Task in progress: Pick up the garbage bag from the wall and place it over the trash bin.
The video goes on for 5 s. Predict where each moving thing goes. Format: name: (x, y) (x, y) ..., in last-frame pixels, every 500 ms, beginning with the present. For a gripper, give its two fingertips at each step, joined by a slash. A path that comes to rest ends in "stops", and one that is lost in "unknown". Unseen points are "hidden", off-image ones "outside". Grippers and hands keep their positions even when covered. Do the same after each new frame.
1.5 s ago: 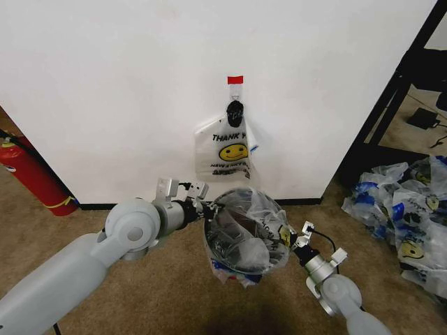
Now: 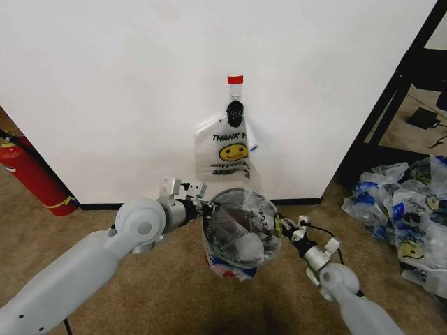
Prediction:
translucent smiley plastic bag: (241, 232) (225, 221) (230, 222) (232, 225) (232, 218) (232, 217) (232, 215) (228, 218) (223, 218) (221, 221) (219, 225)
red trash bin: (238, 232) (221, 223) (226, 223) (228, 225) (228, 221) (229, 220) (230, 220) (228, 223) (223, 224) (222, 226) (220, 229)
robot's left gripper: (218, 204)/(219, 204) (201, 198)/(202, 198) (209, 198)/(210, 198) (212, 200)/(213, 200) (213, 197)/(214, 197) (201, 195)/(213, 199) (203, 186)/(219, 194) (236, 227)/(238, 228) (226, 219)/(226, 219) (217, 220)/(217, 220) (219, 223)/(219, 223)
robot's right gripper: (272, 209)/(269, 209) (283, 209)/(267, 209) (274, 215)/(253, 214) (263, 218)/(253, 217) (256, 216)/(256, 216) (255, 215)/(255, 215) (256, 212)/(256, 212) (255, 215)/(255, 215) (249, 213)/(249, 213) (249, 214)/(249, 214) (247, 217)/(247, 217)

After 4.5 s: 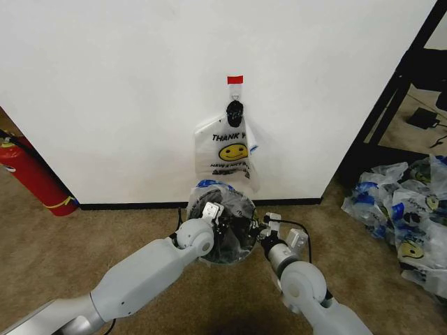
robot's left gripper: (217, 220)/(217, 220) (219, 223)/(219, 223) (221, 221)/(224, 223) (221, 199)/(238, 207) (181, 201)/(207, 207) (178, 210)/(204, 214) (177, 212)/(203, 215) (144, 200)/(171, 195) (119, 229)/(149, 226) (131, 222)/(161, 220) (131, 220)/(161, 217)
robot's right gripper: (249, 214)/(249, 214) (247, 217)/(247, 217) (252, 217)/(252, 217) (248, 221)/(248, 221) (246, 229)/(246, 228) (246, 230)/(241, 227) (254, 218)/(238, 210) (302, 204)/(275, 203) (339, 231)/(305, 229) (348, 218)/(310, 215) (347, 218)/(308, 215)

